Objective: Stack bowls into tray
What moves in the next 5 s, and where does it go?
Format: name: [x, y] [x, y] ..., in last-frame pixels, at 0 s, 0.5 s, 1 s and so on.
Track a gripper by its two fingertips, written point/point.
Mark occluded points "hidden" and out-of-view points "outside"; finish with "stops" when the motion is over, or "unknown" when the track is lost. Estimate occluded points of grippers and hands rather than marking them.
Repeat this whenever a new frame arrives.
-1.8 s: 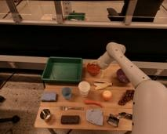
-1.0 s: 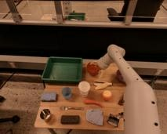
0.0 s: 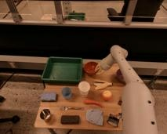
red bowl: [91, 68] [92, 68] [94, 67] [97, 64] [104, 62] [112, 62] [116, 62] [120, 64] [123, 67] [126, 69] [126, 71]
robot's right gripper: [96, 73]/[95, 72] [96, 72]/[95, 72] [98, 72]/[98, 71] [100, 71]/[100, 70] [109, 67]/[108, 66] [116, 68]/[115, 67] [119, 69]/[118, 68] [123, 71]/[123, 70] [127, 74]/[126, 73] [128, 76]/[128, 75] [128, 78]/[128, 77]

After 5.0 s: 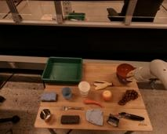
red bowl: [126, 71] [126, 71] [125, 71] [125, 76] [125, 75] [125, 75] [125, 75] [122, 75] [117, 73] [111, 72] [106, 71]
purple bowl: [126, 77] [126, 77] [126, 77] [125, 77] [125, 77] [125, 77] [125, 77] [121, 76] [116, 75] [111, 74] [106, 73]
robot's right gripper: [128, 78]/[128, 77] [127, 79]/[127, 74] [128, 83]/[126, 69] [128, 84]/[126, 67] [126, 83]/[124, 67] [124, 87]/[121, 71] [120, 86]/[118, 73] [122, 82]/[122, 78] [122, 79]/[122, 78] [120, 72]/[120, 71] [115, 72]/[115, 71]

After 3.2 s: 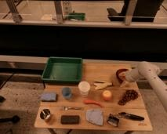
red bowl: [125, 75] [120, 74] [115, 73] [109, 72] [104, 71] [99, 69] [94, 68] [88, 67] [83, 66] [81, 66] [79, 64]
purple bowl: [124, 77] [119, 76] [114, 75] [109, 73] [104, 72] [99, 71] [94, 70] [88, 69] [83, 68] [81, 68] [79, 66]
robot's right gripper: [120, 84]/[119, 75] [123, 81]/[123, 80] [121, 76]/[121, 75] [120, 72]/[119, 71] [114, 72]/[114, 71] [107, 71]/[106, 70] [100, 71]/[99, 70] [93, 72]/[93, 71] [88, 71]/[88, 70] [86, 71]/[86, 70] [84, 69]/[83, 69]

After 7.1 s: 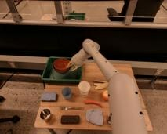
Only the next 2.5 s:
robot's right gripper: [69, 70]/[68, 69] [68, 70]/[67, 69] [68, 70]/[67, 69] [68, 70]/[67, 69] [68, 71]/[66, 69] [71, 73]/[62, 66]

